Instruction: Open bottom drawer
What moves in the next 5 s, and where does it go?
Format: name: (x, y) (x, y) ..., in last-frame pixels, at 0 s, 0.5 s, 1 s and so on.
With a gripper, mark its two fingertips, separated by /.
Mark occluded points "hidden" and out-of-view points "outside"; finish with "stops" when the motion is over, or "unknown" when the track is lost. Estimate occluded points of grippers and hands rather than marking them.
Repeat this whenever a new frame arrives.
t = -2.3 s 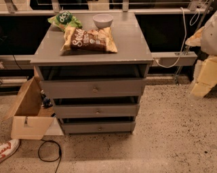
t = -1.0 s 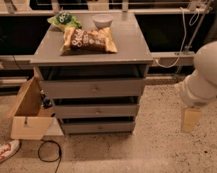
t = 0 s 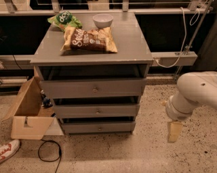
robot gripper: (161, 103)/(171, 142) (151, 115)/(162, 149) (139, 121)/(149, 151) (131, 125)/(140, 152) (130, 125)/(139, 152) (123, 123)/(132, 147) (119, 120)/(126, 144) (118, 119)/(122, 143) (117, 118)/(118, 141) (114, 118)/(115, 139) (113, 119)/(113, 133)

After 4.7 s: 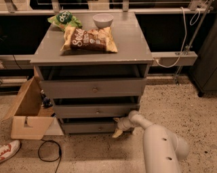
gray bottom drawer: (98, 124) (98, 125) (98, 128) (98, 129) (98, 129) (98, 129) (98, 129) (98, 129) (98, 129) (98, 131) (98, 134)
robot gripper: (113, 119)/(113, 137) (113, 121)/(113, 133) (114, 125)/(114, 132) (114, 126)/(114, 133) (114, 126)/(114, 133) (114, 125)/(114, 136) (115, 121)/(116, 145) (114, 124)/(117, 148) (114, 127)/(116, 149) (114, 131)/(115, 144) (114, 137)/(115, 146)

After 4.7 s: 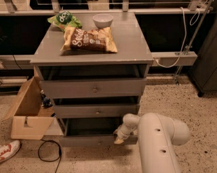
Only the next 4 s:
gray bottom drawer: (98, 132) (98, 135) (98, 137) (98, 138) (98, 138) (98, 138) (98, 138) (98, 142) (98, 144)
robot gripper: (114, 133)/(115, 143) (115, 139)/(115, 147) (115, 141)/(116, 150) (116, 142)/(117, 152) (117, 140)/(119, 158) (118, 138)/(121, 161) (119, 143)/(119, 160) (120, 151)/(120, 159) (120, 154)/(121, 162)

